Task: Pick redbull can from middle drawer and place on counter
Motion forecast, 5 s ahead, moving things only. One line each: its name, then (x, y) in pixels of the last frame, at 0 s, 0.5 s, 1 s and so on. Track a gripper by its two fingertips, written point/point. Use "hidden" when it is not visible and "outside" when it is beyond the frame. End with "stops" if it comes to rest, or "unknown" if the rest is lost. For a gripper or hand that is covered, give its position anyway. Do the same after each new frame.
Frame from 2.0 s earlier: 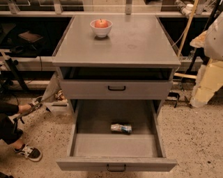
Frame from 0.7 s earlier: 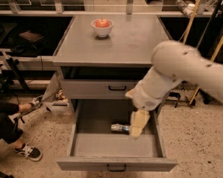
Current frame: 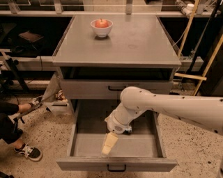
robot gripper with yellow fingers: (104, 155)/(105, 120) (104, 138)/(113, 110) (107, 128)/(118, 101) (105, 124)/(116, 103) (105, 122)/(116, 103) (105, 123)/(116, 104) (106, 124)/(116, 105) (106, 125)/(117, 107) (106, 126)/(117, 109) (108, 130)/(118, 113) (109, 132)/(119, 115)

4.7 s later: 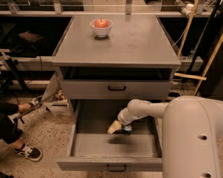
Red Bull can: (121, 128) (121, 128) (121, 128) (121, 128) (121, 128) (123, 128) (126, 123) (129, 113) (131, 106) (133, 104) (137, 105)
robot gripper with yellow fingers: (109, 132)/(118, 115) (109, 131)/(119, 115) (112, 134)/(120, 118) (114, 137)/(122, 122) (115, 135)/(122, 123) (117, 131)/(123, 123) (120, 124)/(126, 117) (123, 113)/(131, 106) (124, 106)/(132, 98) (125, 105)/(134, 95) (129, 107)/(137, 97)

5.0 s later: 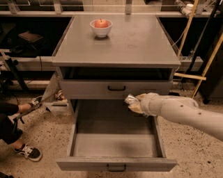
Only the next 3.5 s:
Red Bull can: (137, 105) (154, 93) (166, 70) (167, 47) (146, 43) (132, 42) stops
robot gripper with yellow fingers: (129, 107)/(137, 97) (143, 95)/(151, 83) (156, 73)/(164, 60) (159, 51)/(167, 39) (139, 46)/(147, 37) (125, 44)/(132, 37) (124, 44)/(132, 36) (124, 44)/(133, 34)

